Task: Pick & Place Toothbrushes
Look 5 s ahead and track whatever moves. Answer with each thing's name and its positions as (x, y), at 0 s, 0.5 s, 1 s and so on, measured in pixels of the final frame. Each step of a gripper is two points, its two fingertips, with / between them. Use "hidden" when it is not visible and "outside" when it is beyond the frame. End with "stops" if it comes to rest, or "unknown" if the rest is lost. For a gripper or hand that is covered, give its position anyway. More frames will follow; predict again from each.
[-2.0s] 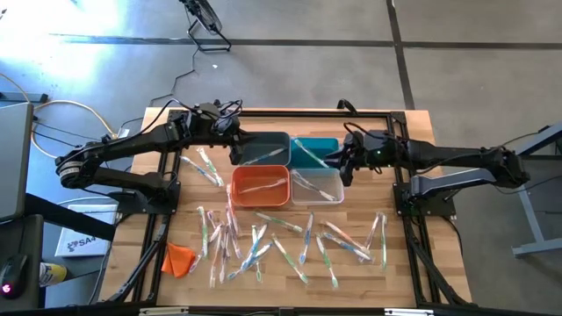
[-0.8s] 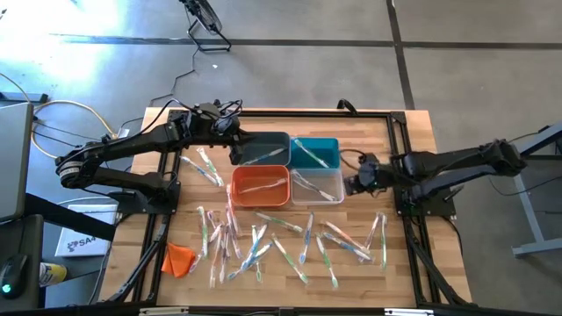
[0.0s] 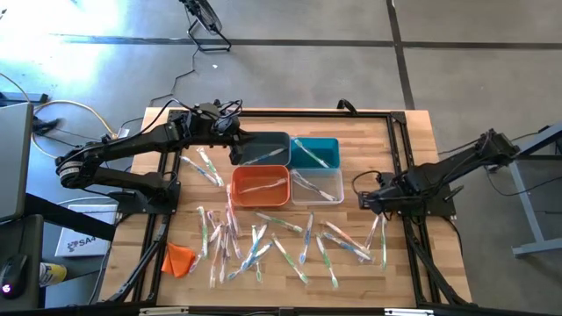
robot's right gripper: (376, 209)/(376, 209) (385, 221)/(386, 221) (377, 225)/(385, 225) (383, 232)/(390, 231) (385, 239)/(392, 239) (383, 243)/(390, 243) (381, 242)/(388, 242) (381, 242)/(387, 242) (381, 242)/(387, 241) stops

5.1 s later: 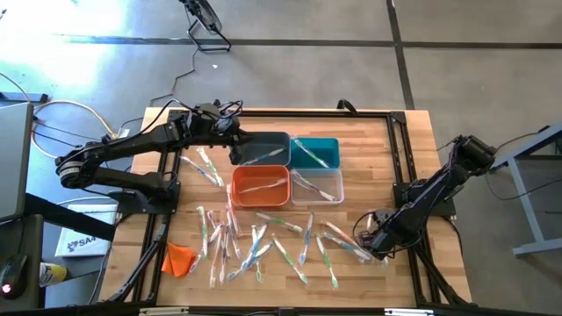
green wrapped toothbrush: (380, 241) (380, 241) (378, 234) (374, 223) (364, 198) (351, 166) (335, 137) (320, 137) (313, 146) stops
robot's right gripper: (383, 241)/(383, 240) (382, 241)/(383, 241) (385, 237)/(385, 237) (373, 224)/(374, 224) (365, 197)/(366, 197) (350, 162)/(350, 162) (333, 134)/(333, 134) (316, 137)/(316, 136) (314, 145)/(315, 144) (317, 151)/(317, 151) (317, 150)/(322, 143)

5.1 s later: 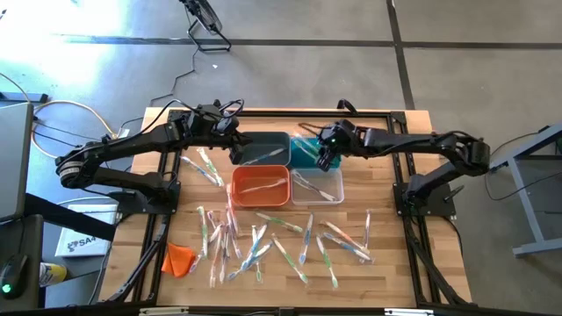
robot's right gripper: (317, 148)/(322, 141) (329, 136)/(333, 131) (327, 148)/(330, 145) (325, 164)/(327, 160) (322, 180)/(323, 178) (319, 185)/(319, 184) (312, 201)/(312, 201) (328, 221)/(328, 221) (342, 220)/(343, 218) (340, 230)/(343, 225) (333, 235)/(337, 230)

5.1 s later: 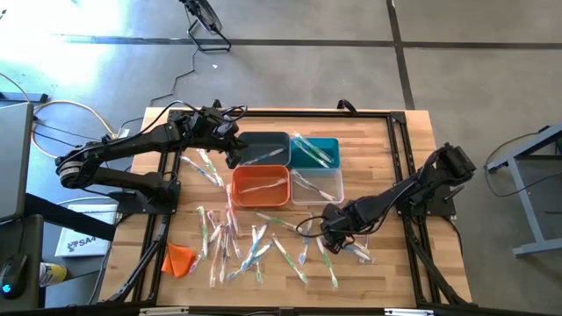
orange wrapped toothbrush: (346, 238) (346, 238) (346, 238) (346, 238) (347, 239) (347, 239) (345, 234) (339, 219) (331, 200) (323, 180) (318, 168)
robot's left gripper: (248, 145)/(248, 145) (248, 145)/(248, 145) (248, 145)/(248, 145) (248, 145)/(248, 145) (248, 145)/(248, 145) (248, 145)/(248, 145) (248, 145)/(248, 145) (249, 143)/(249, 143) (254, 139)/(254, 139) (262, 136)/(262, 136) (268, 141)/(268, 141)
robot's right gripper: (333, 235)/(337, 230) (334, 233)/(338, 228) (334, 234)/(338, 228) (333, 232)/(337, 227) (337, 236)/(341, 231) (339, 234)/(340, 233) (337, 232)/(338, 231) (333, 211)/(334, 210) (328, 181)/(329, 180) (315, 168)/(316, 167) (313, 160)/(313, 159)

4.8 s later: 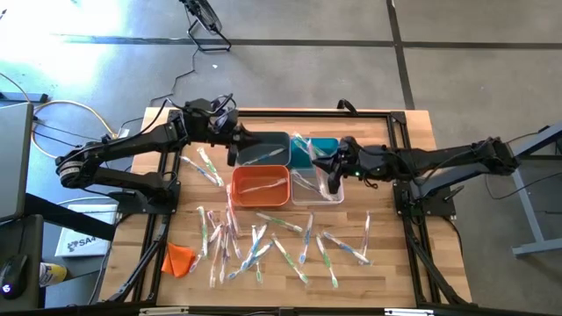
orange wrapped toothbrush: (318, 169) (317, 168) (317, 167) (313, 165) (302, 163) (300, 163) (300, 163) (300, 163) (300, 163) (300, 164) (297, 166)
robot's left gripper: (263, 140)/(263, 140) (285, 151)/(285, 151) (287, 158)/(287, 158) (288, 158)/(287, 165) (293, 160)/(291, 166) (299, 164)/(298, 170) (303, 167)/(302, 173) (304, 166)/(302, 172) (303, 168)/(303, 169) stops
robot's right gripper: (313, 161)/(313, 160) (313, 159)/(313, 159) (313, 158)/(313, 158) (312, 156)/(312, 155) (297, 157)/(298, 157) (297, 156)/(297, 156) (297, 156)/(297, 155) (297, 154)/(298, 154) (297, 154)/(298, 153) (297, 156)/(298, 153) (306, 156)/(310, 144)

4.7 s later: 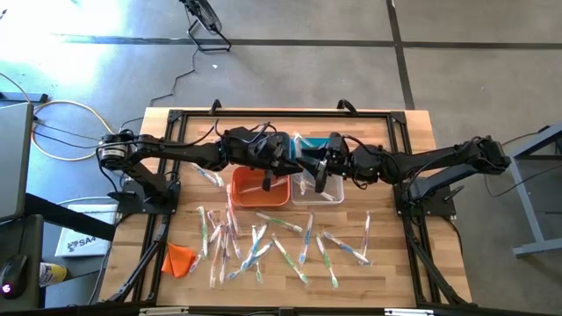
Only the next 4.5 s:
orange wrapped toothbrush: (300, 164) (294, 168) (271, 175) (261, 180) (261, 184) stops
robot's left gripper: (303, 170)/(303, 170) (296, 173)/(296, 174) (265, 182)/(265, 182) (253, 183)/(253, 184) (253, 185)/(254, 189) (262, 181)/(264, 187) (269, 179)/(270, 183) (270, 178)/(271, 179) (271, 174)/(271, 176) (263, 167)/(264, 168)
robot's right gripper: (296, 158)/(299, 151) (323, 157)/(325, 146) (329, 161)/(330, 150) (314, 167)/(317, 156) (313, 166)/(316, 156) (313, 166)/(316, 156) (313, 166)/(316, 156) (313, 166)/(316, 156) (314, 170)/(316, 161) (323, 177)/(323, 177)

